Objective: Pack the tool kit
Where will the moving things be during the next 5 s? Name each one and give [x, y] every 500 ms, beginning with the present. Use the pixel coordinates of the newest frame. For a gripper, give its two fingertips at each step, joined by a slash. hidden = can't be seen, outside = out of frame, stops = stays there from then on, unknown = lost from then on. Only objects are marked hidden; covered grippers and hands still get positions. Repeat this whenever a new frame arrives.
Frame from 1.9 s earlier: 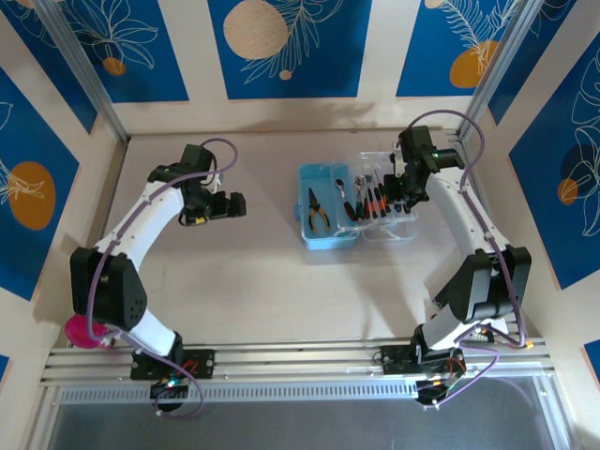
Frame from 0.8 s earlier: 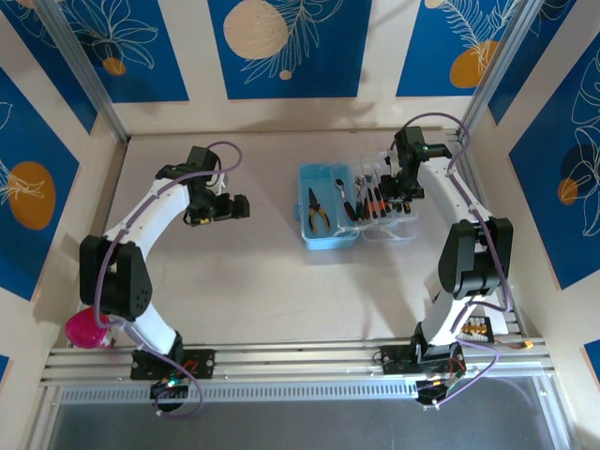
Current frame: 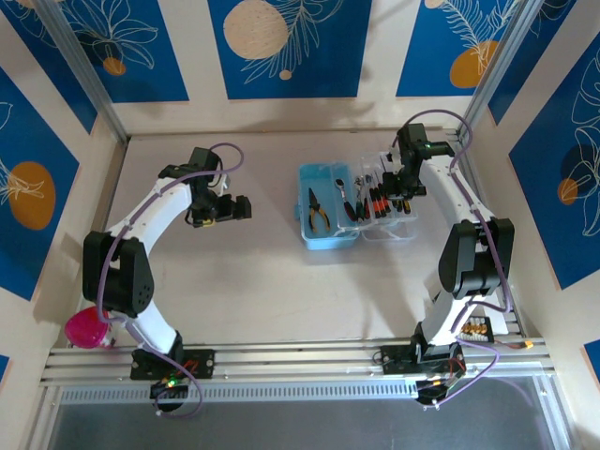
black and yellow screwdriver: [388, 184] [390, 184] [394, 186] [392, 191] [393, 191] [393, 191] [393, 191] [392, 191] [387, 190] [372, 190] [351, 193]
blue toolbox with clear lid: [354, 202] [354, 202] [354, 202] [354, 202] [354, 202] [354, 202] [354, 202] [354, 202] [350, 202] [344, 201] [337, 199]
robot's left gripper: [214, 223]/[245, 218] [214, 223]/[245, 218] [215, 223]/[246, 218] [216, 224]/[246, 218] [216, 224]/[247, 219] [243, 223]/[272, 221] [257, 223]/[285, 221] stops
robot's right gripper: [394, 197]/[395, 197] [396, 197]/[397, 197] [398, 198]/[402, 198] [392, 198]/[402, 198] [395, 196]/[430, 202] [410, 235]/[435, 254] [414, 239]/[424, 250] [411, 236]/[416, 242] [410, 234]/[411, 235] [409, 220]/[410, 220] [382, 216]/[382, 216]

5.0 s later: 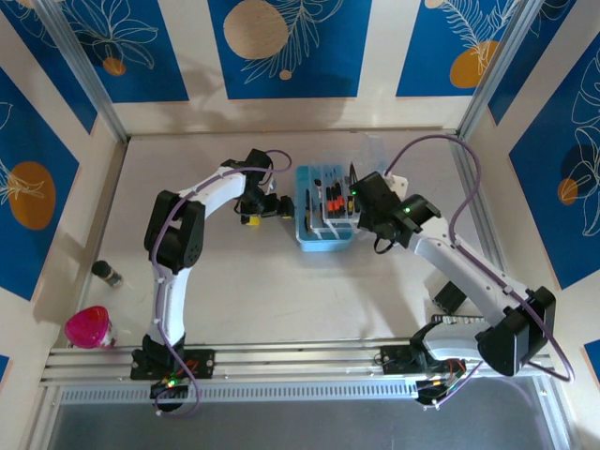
blue toolbox with clear lid: [337, 199] [327, 201] [325, 203] [324, 204] [323, 205] [318, 211] [312, 220] [307, 225] stops
robot's left gripper: [261, 224]/[289, 219] [261, 224]/[289, 220] [260, 224]/[288, 221] [242, 216]/[270, 224] [249, 216]/[275, 232] [252, 225]/[276, 243] [253, 232]/[278, 249] [247, 231]/[274, 245] [238, 223]/[267, 235] [248, 229]/[275, 243] [250, 230]/[276, 244]
robot's right gripper: [381, 216]/[382, 216] [350, 226]/[357, 227] [342, 221]/[368, 225] [327, 194]/[360, 195] [319, 194]/[349, 193] [314, 203]/[343, 198] [303, 221]/[330, 212] stops

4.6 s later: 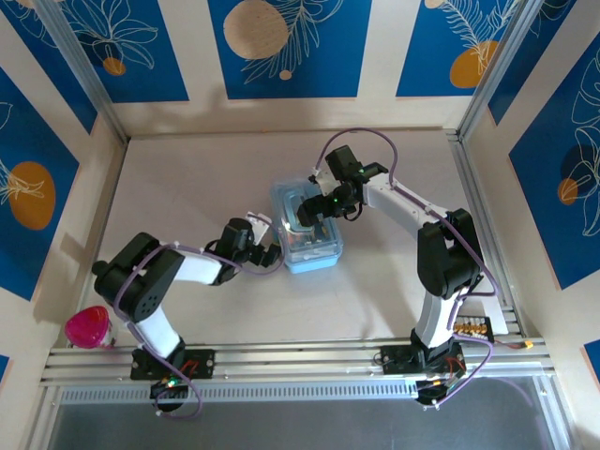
robot's left gripper: [249, 230]/[276, 245] [249, 230]/[276, 244] [245, 229]/[273, 242] [239, 229]/[267, 242] [235, 228]/[264, 240] [234, 226]/[263, 239] [234, 224]/[263, 237] [236, 221]/[266, 235] [243, 216]/[272, 230] [245, 215]/[274, 229] [250, 216]/[277, 228]

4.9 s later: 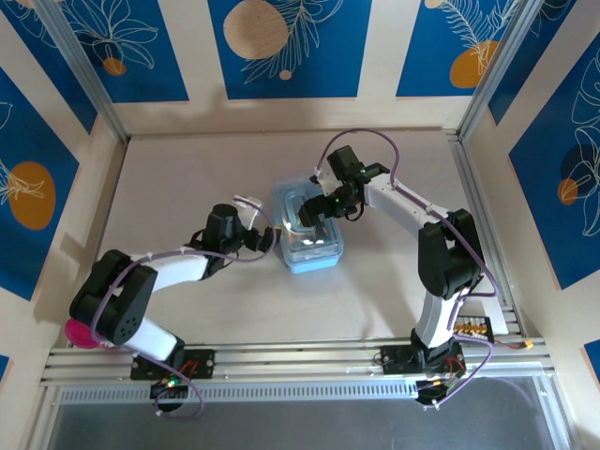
robot's left gripper: [250, 215]/[276, 228] [251, 217]/[276, 227] [251, 220]/[275, 228] [254, 226]/[274, 229] [259, 227]/[274, 228] [261, 220]/[274, 221] [264, 223]/[272, 222] [265, 224]/[271, 224] [264, 228]/[267, 228] stops

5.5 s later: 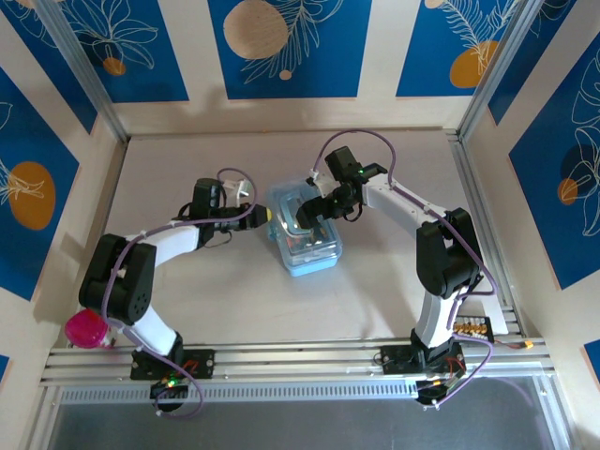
robot's left gripper: [266, 216]/[271, 215] [266, 220]/[271, 219] [251, 239]/[258, 237] [253, 240]/[260, 238] [253, 244]/[260, 241] [256, 236]/[262, 233] [261, 233]/[267, 231] [268, 229]/[274, 227] [270, 228]/[275, 226] [270, 227]/[276, 225] [267, 232]/[274, 230]

